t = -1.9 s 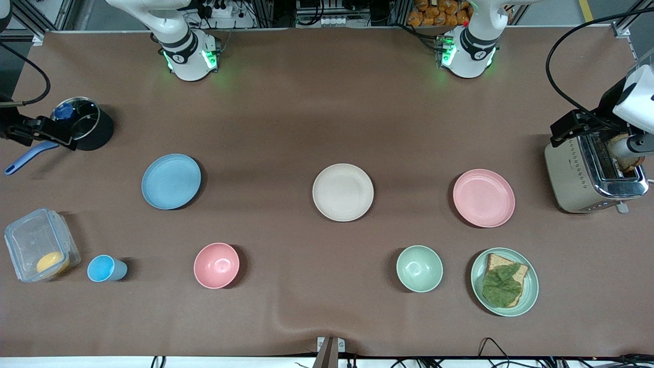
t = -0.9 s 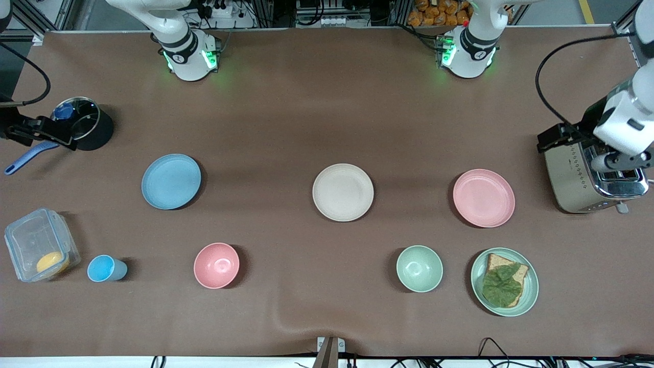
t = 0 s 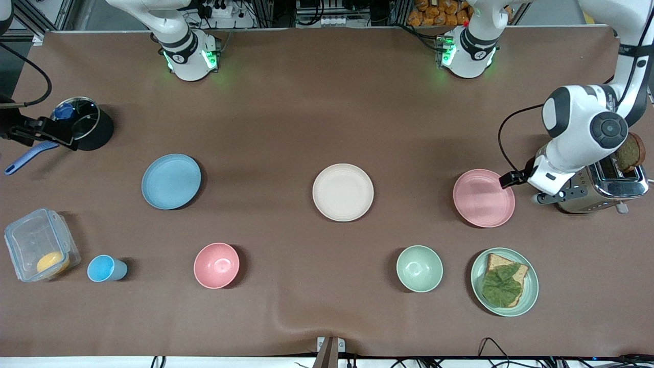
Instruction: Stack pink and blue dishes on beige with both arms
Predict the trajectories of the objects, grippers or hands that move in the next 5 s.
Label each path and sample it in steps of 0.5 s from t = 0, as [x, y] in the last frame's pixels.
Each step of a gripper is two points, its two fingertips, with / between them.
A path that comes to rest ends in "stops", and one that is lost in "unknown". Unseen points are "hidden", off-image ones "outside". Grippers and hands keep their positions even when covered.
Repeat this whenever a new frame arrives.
pink plate: [483, 197] [483, 197] [484, 197] [485, 198] [476, 203] [445, 202] [403, 197] [360, 193] [352, 191] [346, 191] [342, 190]
robot's left gripper: [503, 187]/[531, 182] [497, 196]/[522, 190] [498, 197]/[521, 191] [503, 196]/[516, 193] [503, 197]/[506, 196] [471, 197]/[472, 196] [427, 186]/[428, 186] [383, 184]/[384, 184] [375, 187]/[376, 186] [368, 184]/[369, 183] [368, 184]/[369, 184]
robot's right gripper: [35, 143]/[75, 147] [50, 152]/[87, 157] [75, 177]/[107, 180] [99, 186]/[126, 186] [116, 189]/[142, 188] [129, 190]/[153, 188] [142, 188]/[155, 187] [148, 184]/[150, 184] [143, 184]/[144, 184] [138, 183]/[139, 183] [137, 183]/[138, 183]

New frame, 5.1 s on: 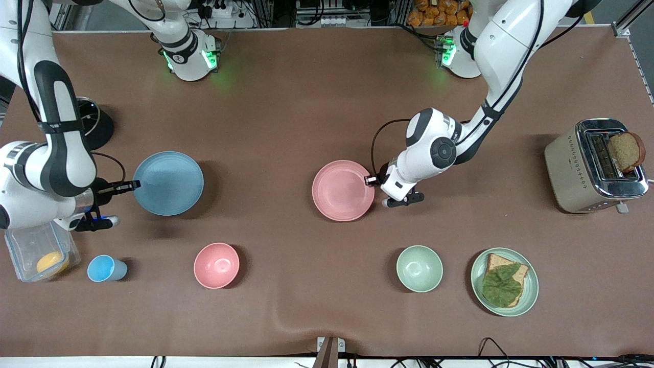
blue plate: [169, 184] [171, 184] [185, 183] [222, 182] [268, 182] [313, 188] [333, 190] [341, 191] stops
robot's left gripper: [368, 184]/[369, 184] [364, 186]/[375, 184] [393, 195]/[419, 192] [461, 182]/[496, 175] [507, 163]/[545, 152] [519, 149]/[562, 143] [541, 145]/[585, 140] [538, 142]/[582, 137] [536, 138]/[579, 133] stops
robot's right gripper: [137, 183]/[138, 183] [139, 184]/[140, 183] [149, 182]/[150, 182] [187, 179]/[189, 179] [243, 178]/[244, 178] [285, 182]/[287, 182] [306, 185]/[307, 185] [312, 185]/[315, 185] [302, 192]/[322, 194] [250, 199]/[273, 202] [171, 203]/[198, 206]

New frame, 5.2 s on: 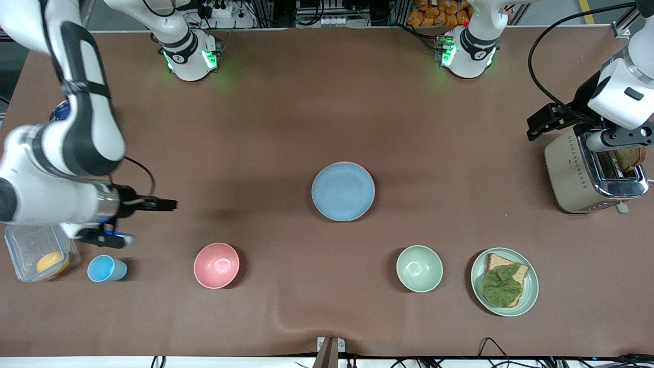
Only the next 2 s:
robot's left gripper: [532, 136]/[574, 132] [540, 137]/[584, 131] [547, 138]/[590, 133] stops
robot's right gripper: [146, 200]/[175, 204] [67, 169]/[101, 176] [40, 135]/[78, 141] stops

